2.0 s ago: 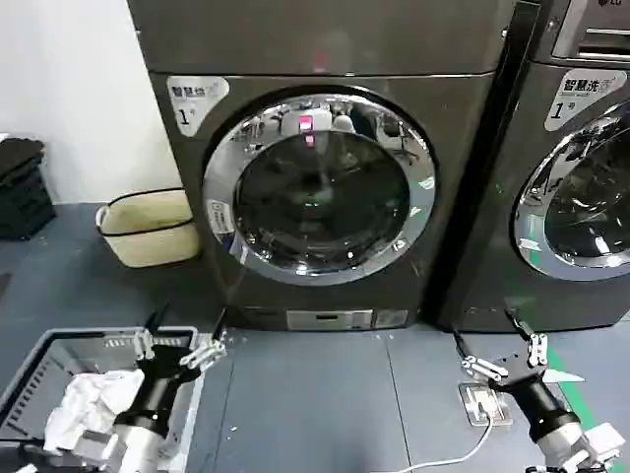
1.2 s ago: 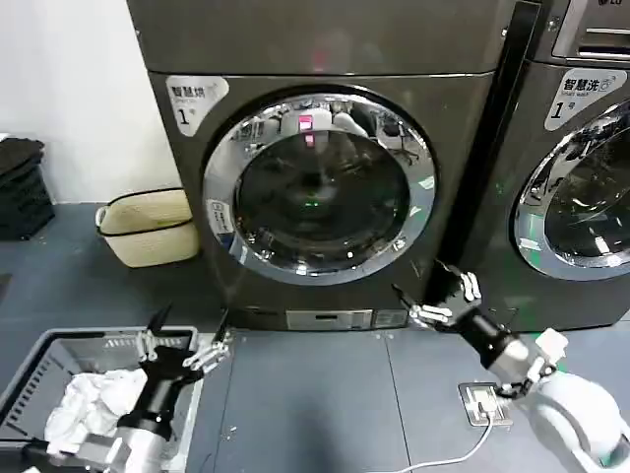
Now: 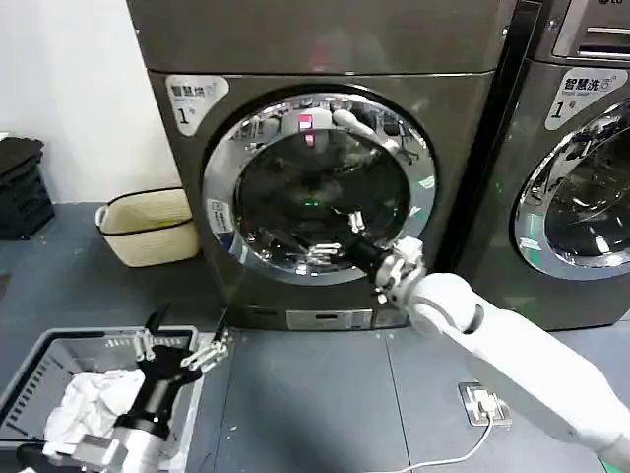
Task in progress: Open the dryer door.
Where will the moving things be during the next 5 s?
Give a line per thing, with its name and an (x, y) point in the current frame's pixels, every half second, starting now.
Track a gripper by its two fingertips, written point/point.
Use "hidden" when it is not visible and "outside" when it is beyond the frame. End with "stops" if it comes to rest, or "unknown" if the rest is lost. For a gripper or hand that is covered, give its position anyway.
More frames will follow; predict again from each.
round chrome and glass dryer door: (320, 189) (320, 189) (320, 189) (320, 189) (320, 189) (320, 189) (320, 189) (320, 189) (320, 191) (319, 196) (319, 205)
left gripper: (168, 303)/(226, 308) (166, 303)/(225, 308) (168, 301)/(224, 309) (168, 302)/(225, 309) (168, 302)/(225, 309) (167, 303)/(224, 309) (167, 305)/(224, 310) (165, 305)/(222, 309) (163, 304)/(222, 309) (158, 298)/(214, 307) (151, 288)/(201, 304)
right gripper: (291, 235)/(332, 208) (265, 228)/(306, 203) (253, 225)/(293, 199) (237, 231)/(277, 203) (228, 234)/(267, 206) (219, 237)/(258, 208) (210, 240)/(246, 210) (203, 239)/(234, 209) (201, 246)/(231, 212) (202, 262)/(232, 224) (205, 284)/(234, 242)

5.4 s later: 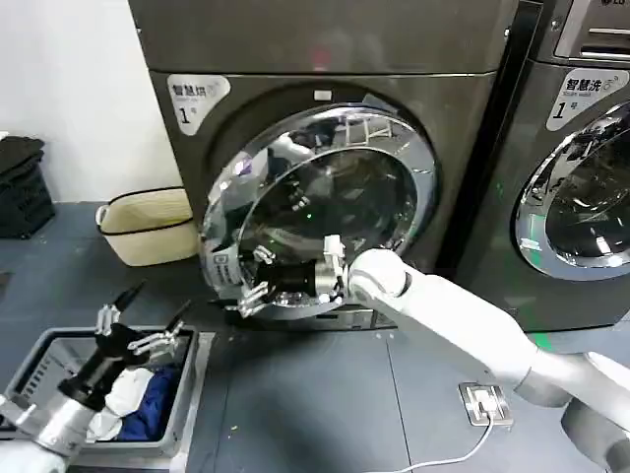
round chrome and glass dryer door: (318, 212) (320, 223) (330, 241) (347, 256) (364, 266) (396, 279) (463, 296) (505, 298) (522, 287) (540, 277) (548, 260)
left gripper: (145, 281)/(191, 301) (144, 273)/(184, 299) (156, 249)/(190, 275) (218, 250)/(246, 284) (282, 262)/(303, 310) (348, 273)/(360, 326) (372, 273)/(394, 326) (404, 270)/(421, 321) (423, 260)/(441, 310) (441, 249)/(462, 300) (449, 246)/(470, 294)
right gripper: (207, 302)/(236, 256) (223, 329)/(246, 271) (261, 368)/(271, 301) (300, 407)/(297, 320) (350, 399)/(348, 320) (441, 376)/(449, 315) (581, 384)/(605, 333) outside outside outside outside

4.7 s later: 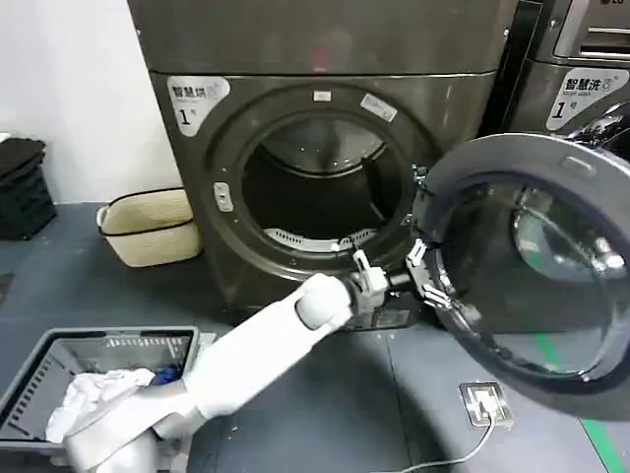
round chrome and glass dryer door: (546, 273) (550, 251) (553, 230) stops
left gripper: (449, 245)/(470, 296) (448, 247)/(471, 293) (448, 248)/(472, 291) (370, 250)/(397, 291) (300, 269)/(311, 303) (231, 291)/(222, 319) (162, 314)/(133, 335) (150, 345)/(113, 369) (124, 342)/(81, 374) (107, 339)/(64, 373) (97, 341)/(56, 377)

